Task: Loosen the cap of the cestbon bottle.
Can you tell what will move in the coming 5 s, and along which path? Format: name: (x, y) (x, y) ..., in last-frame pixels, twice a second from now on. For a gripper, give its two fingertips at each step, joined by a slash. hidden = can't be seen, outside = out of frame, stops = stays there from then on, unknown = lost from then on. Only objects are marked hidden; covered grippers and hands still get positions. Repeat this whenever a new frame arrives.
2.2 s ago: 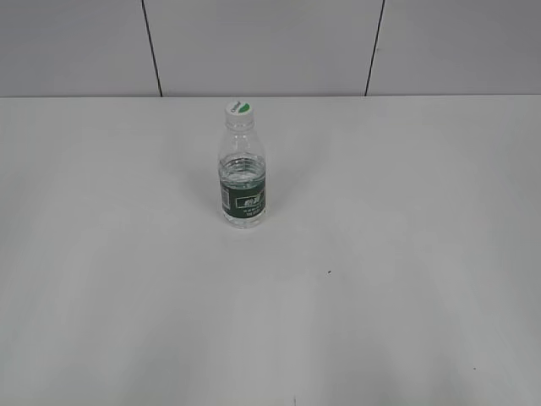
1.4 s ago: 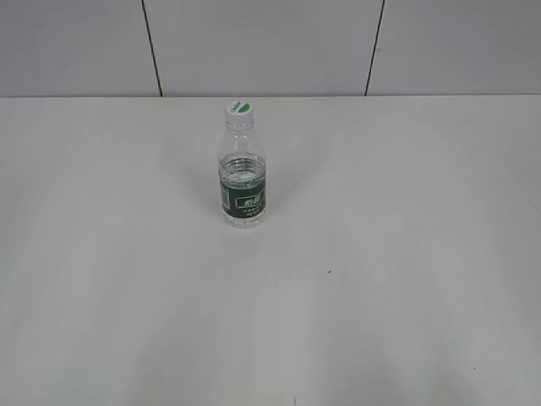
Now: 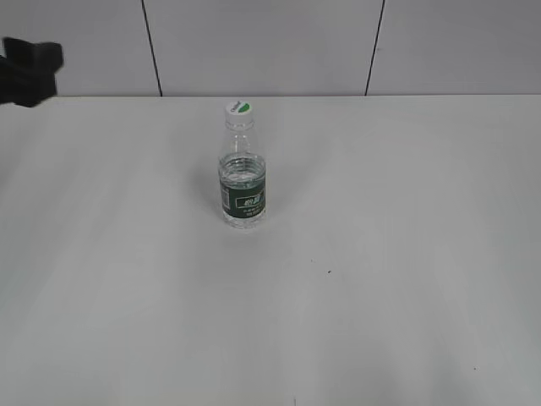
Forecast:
robot's left gripper: (7, 38)/(53, 47) (97, 106)/(136, 120) (153, 182)/(182, 201) (196, 196)/(219, 221) (199, 195)/(221, 220) (198, 182)/(224, 210) (223, 172)/(250, 196) (248, 172)/(274, 192) (249, 165)/(275, 184) (253, 168)/(272, 182) (257, 170)/(275, 184)

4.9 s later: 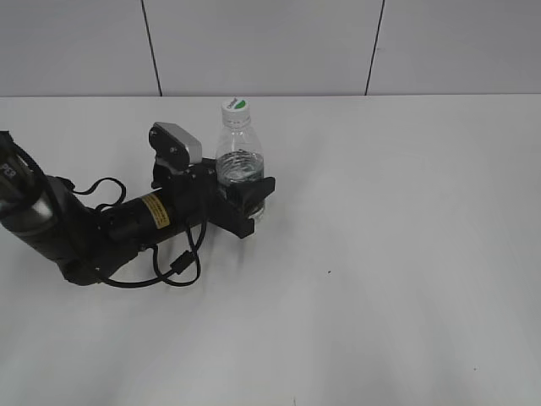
clear water bottle with green label: (239, 169) (264, 160) (281, 195) (281, 211) (282, 211) (282, 211) (282, 211) (282, 210) (280, 206) stops
white and green bottle cap: (236, 108) (264, 94) (285, 132) (285, 149) (286, 150) (286, 151) (286, 151) (286, 149) (283, 145) stops
robot's left gripper: (255, 169)/(273, 183) (283, 159)/(297, 181) (300, 205)/(312, 229) (299, 212)/(311, 234) (299, 212)/(311, 234) (300, 212)/(311, 236) (300, 211)/(311, 235) (300, 209)/(311, 233) (297, 204)/(309, 227) stops
robot's right gripper: outside outside outside outside outside outside outside (537, 35)/outside (396, 62)/(446, 54) (290, 107)/(336, 95) (270, 137)/(315, 125)

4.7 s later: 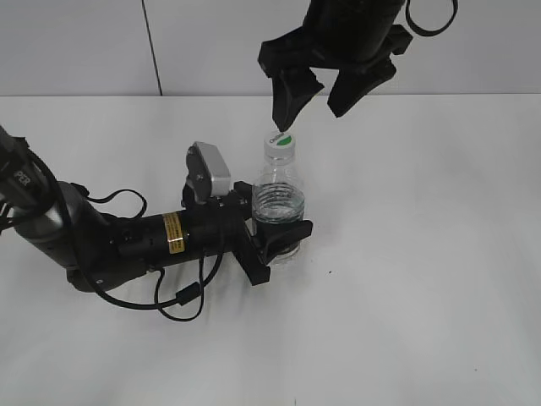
white and green bottle cap: (280, 143) (280, 143) (280, 143) (280, 143) (280, 143) (280, 143) (281, 143) (281, 143) (281, 143) (279, 129) (290, 95)
robot's right gripper: (278, 122)/(323, 110) (256, 134)/(301, 122) (252, 140)/(296, 128) (256, 145)/(295, 134) (258, 145)/(294, 135) (255, 152)/(291, 142) (261, 150)/(283, 144) (268, 152)/(283, 140) (275, 154)/(276, 135) (283, 146)/(270, 126) (278, 103)/(282, 82)

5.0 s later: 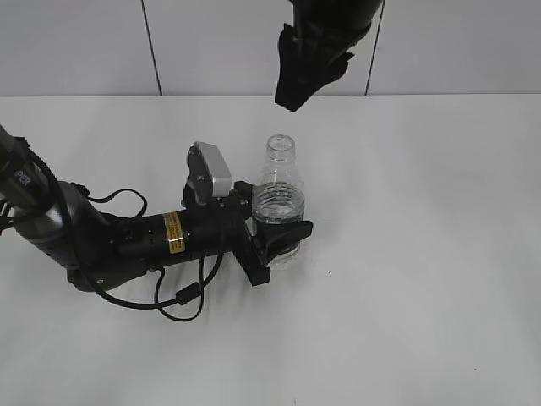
white and green bottle cap: (292, 91) (354, 73) (413, 156) (407, 179) (401, 202) (395, 226) stops
robot's left gripper: (296, 204)/(309, 226) (296, 204)/(309, 227) (296, 204)/(309, 227) (296, 205)/(309, 227) (296, 204)/(309, 227) (296, 204)/(309, 227) (296, 204)/(309, 227) (291, 208)/(309, 238) (293, 187)/(314, 214) (298, 133)/(320, 154) (286, 33)/(315, 44)
robot's right gripper: (281, 100)/(288, 80) (340, 75)/(359, 66) (395, 163)/(414, 157) (385, 220)/(402, 213) (381, 226)/(398, 219) (382, 232)/(398, 225) (374, 235)/(407, 222) (374, 236)/(408, 223) (376, 240)/(410, 227) (377, 242)/(411, 229) (381, 234)/(417, 222)

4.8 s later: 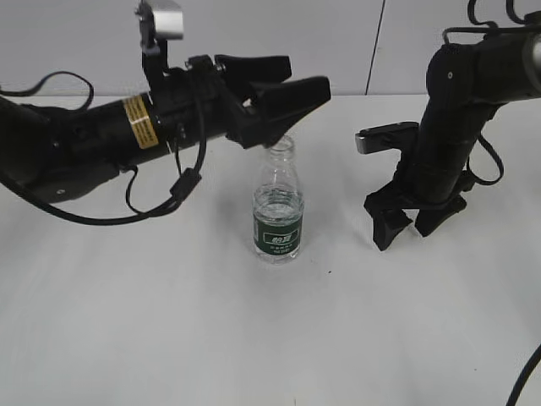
robot's left gripper: (296, 64)/(322, 80) (209, 16)/(249, 14) (46, 85)/(98, 79) outside/(12, 152) outside outside outside outside outside stops
robot's right gripper: (378, 246)/(413, 233) (390, 213)/(429, 202) (406, 202)/(446, 190) (429, 182)/(474, 172) (468, 177)/(514, 168) (491, 170)/(539, 164) (495, 161)/outside outside outside outside outside

